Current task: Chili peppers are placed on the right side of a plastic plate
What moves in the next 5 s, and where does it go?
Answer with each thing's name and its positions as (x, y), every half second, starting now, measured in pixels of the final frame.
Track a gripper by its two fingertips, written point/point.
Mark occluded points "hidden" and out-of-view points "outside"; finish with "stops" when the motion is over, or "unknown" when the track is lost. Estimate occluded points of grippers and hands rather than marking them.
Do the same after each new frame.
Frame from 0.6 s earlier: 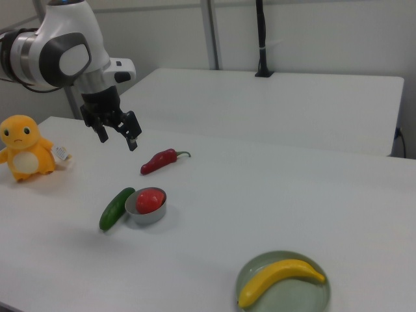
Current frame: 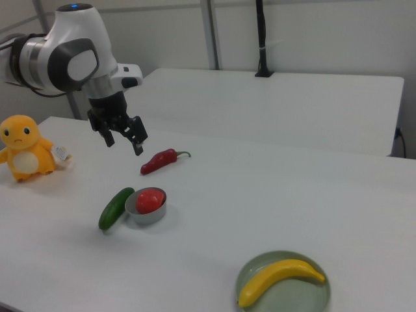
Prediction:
red chili pepper: (161, 161) (161, 161) (161, 161) (161, 161) (161, 161) (161, 161) (163, 161) (164, 161) (176, 150) (200, 149) (230, 167)
gripper: (140, 153)/(114, 146) (148, 150)/(123, 142) (161, 151)/(143, 139) (166, 157)/(153, 142) (165, 159)/(154, 144) (166, 165)/(154, 151) (165, 167)/(153, 153) (167, 169)/(159, 161) (174, 162)/(169, 156) (203, 144)/(196, 139) (232, 164)/(220, 164)

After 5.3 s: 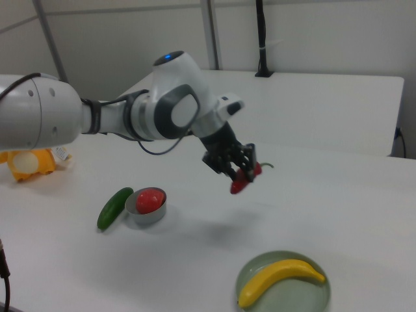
red chili pepper: (247, 177) (282, 212) (310, 241) (325, 261) (339, 281) (373, 293) stops
gripper: (253, 181)/(240, 183) (296, 212)/(279, 214) (323, 250)/(304, 251) (350, 281)/(330, 281) (354, 289)/(334, 290) (363, 283)/(322, 285) (362, 274)/(319, 277) (316, 233)/(277, 229) (220, 165)/(190, 156) (158, 144)/(132, 136) (131, 149)/(105, 143)

